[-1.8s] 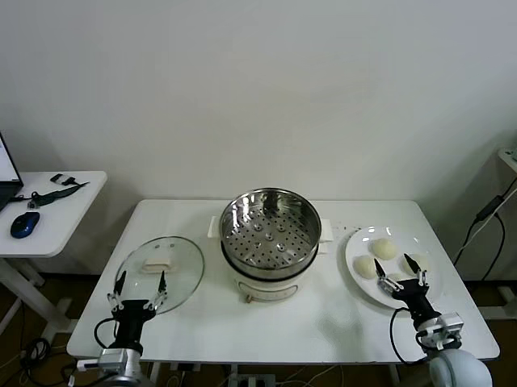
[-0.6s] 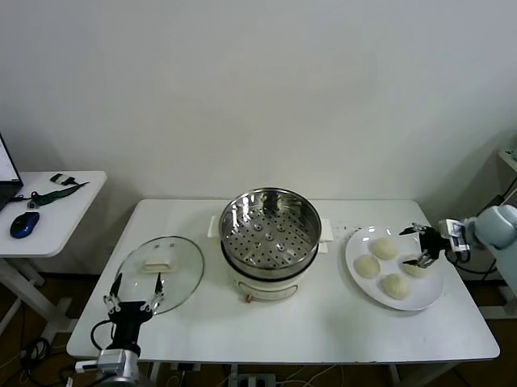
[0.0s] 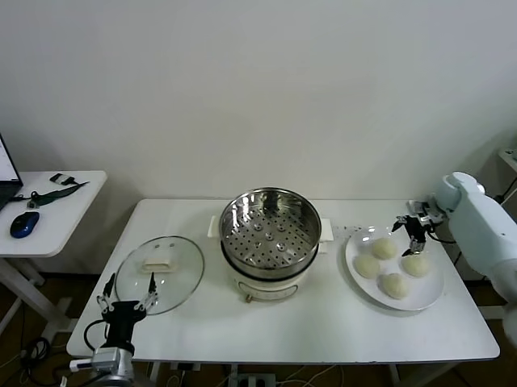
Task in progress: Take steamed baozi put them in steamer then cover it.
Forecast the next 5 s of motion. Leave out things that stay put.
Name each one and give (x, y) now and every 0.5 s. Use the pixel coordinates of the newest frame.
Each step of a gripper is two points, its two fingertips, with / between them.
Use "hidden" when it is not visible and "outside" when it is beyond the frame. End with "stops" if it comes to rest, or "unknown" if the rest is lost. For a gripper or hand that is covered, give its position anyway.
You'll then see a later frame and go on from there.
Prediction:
white steamed baozi: (385, 248) (385, 248) (380, 233) (375, 218) (361, 197) (309, 178) (274, 195) (268, 213) (268, 219) stops
robot's left gripper: (114, 273)/(152, 272) (113, 273)/(151, 272) (111, 274)/(149, 272) (109, 275)/(147, 273) (107, 277)/(146, 275) (111, 278)/(150, 277) (111, 277)/(149, 276) (110, 278)/(149, 277) (109, 280)/(148, 278) (107, 280)/(146, 279) (105, 281)/(145, 280)
robot's right gripper: (391, 236)/(400, 260) (382, 239)/(392, 263) (381, 243)/(390, 263) (380, 231)/(390, 250) (348, 178)/(363, 196) (285, 175)/(308, 184) (259, 201)/(283, 203) (257, 221)/(283, 221) (257, 216)/(285, 216) (277, 185)/(305, 196) (349, 192)/(362, 218)

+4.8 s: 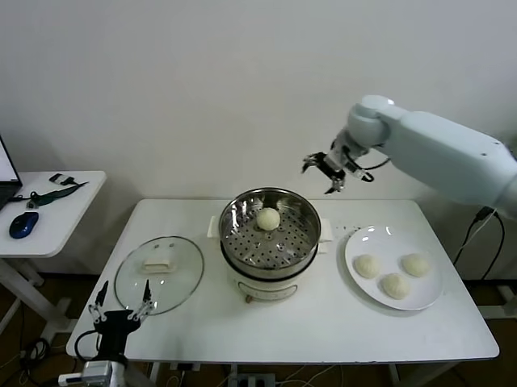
white steamed baozi: (367, 266) (367, 266) (367, 266) (367, 266) (365, 265) (368, 243) (335, 186) (302, 205) (269, 225) (250, 237) (250, 239)
robot's left gripper: (107, 280)/(147, 279) (104, 282)/(144, 280) (100, 285)/(141, 283) (99, 287)/(140, 285) (99, 288)/(140, 287) (101, 287)/(142, 286) (110, 290)/(150, 290) (113, 287)/(154, 288) stops
robot's right gripper: (322, 177)/(340, 201) (368, 218)/(378, 245) (374, 249)/(381, 275) (367, 256)/(374, 281) (366, 259)/(372, 279) (367, 228)/(372, 248) (326, 177)/(331, 198) (273, 191)/(278, 212) (252, 224)/(258, 244) (248, 227)/(256, 252) (260, 214)/(268, 240)

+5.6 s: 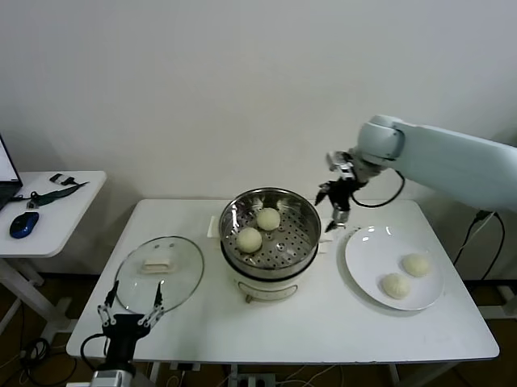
white steamed baozi: (396, 285) (396, 285) (396, 285) (396, 285) (390, 261) (378, 230) (328, 213) (290, 236) (280, 254) stops
robot's left gripper: (118, 280)/(159, 282) (115, 282)/(156, 283) (113, 291)/(154, 292) (109, 295)/(150, 295) (108, 295)/(150, 296) (109, 298)/(150, 298) (113, 298)/(154, 299) (109, 301)/(150, 301) (108, 304)/(149, 304) (110, 303)/(150, 303) (110, 300)/(151, 300)
robot's right gripper: (328, 209)/(337, 237) (381, 245)/(390, 273) (398, 268)/(407, 296) (394, 277)/(403, 301) (392, 273)/(401, 294) (371, 217)/(388, 234) (311, 205)/(336, 214) (273, 243)/(298, 243) (267, 260)/(296, 258) (267, 247)/(298, 247) (304, 200)/(332, 215)

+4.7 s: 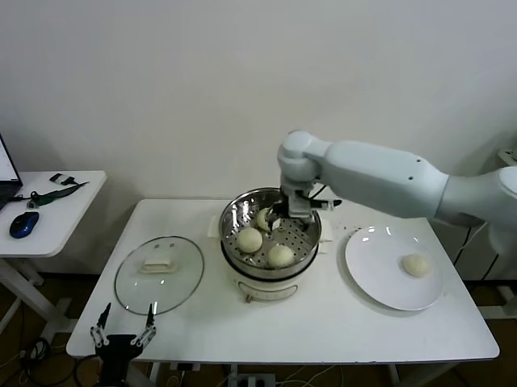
white steamed baozi: (415, 264) (415, 264) (415, 264) (415, 264) (415, 264) (415, 263) (408, 247) (375, 209) (329, 204) (297, 212) (295, 228)
robot's left gripper: (111, 302)/(151, 302) (111, 298)/(152, 298) (111, 292)/(152, 292) (111, 290)/(152, 290) (111, 293)/(151, 293) (110, 293)/(150, 293) (111, 293)/(152, 294) (120, 297)/(160, 299) (134, 297)/(173, 301) stops
robot's right gripper: (275, 227)/(307, 231) (334, 198)/(357, 219) (398, 234)/(412, 261) (419, 251)/(429, 278) (415, 254)/(424, 280) (414, 257)/(421, 280) (411, 246)/(418, 266) (371, 193)/(377, 214) (318, 180)/(323, 201) (298, 205)/(303, 226) (295, 223)/(301, 243)

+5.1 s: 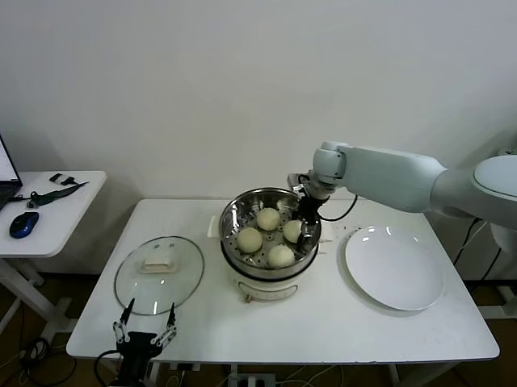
glass lid with white handle: (159, 275) (159, 275) (159, 275) (159, 275) (159, 275) (159, 275) (159, 275) (159, 275) (159, 275) (152, 273) (144, 271)
robot's left gripper: (135, 297)/(173, 301) (134, 297)/(173, 301) (131, 296)/(170, 300) (125, 287)/(164, 290) (120, 271)/(160, 278) (136, 264)/(158, 284) (153, 254)/(159, 274) (156, 245)/(159, 264) (157, 238)/(159, 257) (160, 242)/(161, 253) (155, 247)/(155, 248)
robot's right gripper: (295, 223)/(301, 244) (298, 216)/(304, 241) (298, 191)/(300, 217) (314, 170)/(306, 196) (341, 177)/(321, 197) (382, 205)/(357, 216) (412, 234)/(384, 242) (419, 243)/(390, 250) (419, 247)/(391, 255) (416, 251)/(387, 259) (415, 251)/(387, 260)

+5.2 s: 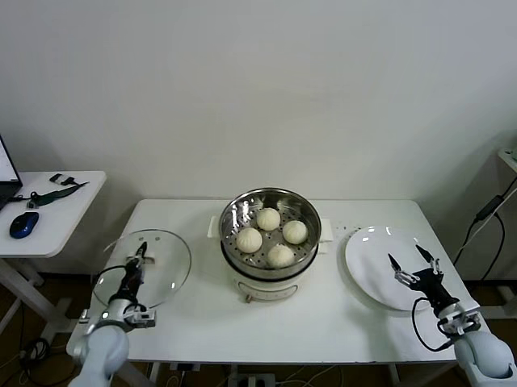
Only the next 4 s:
glass lid with white handle: (141, 270) (135, 258) (168, 238) (224, 225) (261, 224) (273, 224) (272, 227) stops
robot's left gripper: (147, 243)/(148, 245) (131, 230)/(132, 232) (161, 202)/(162, 205) (223, 193)/(224, 195) (260, 188)/(261, 190) (274, 191)/(274, 194) (273, 196)/(273, 198) stops

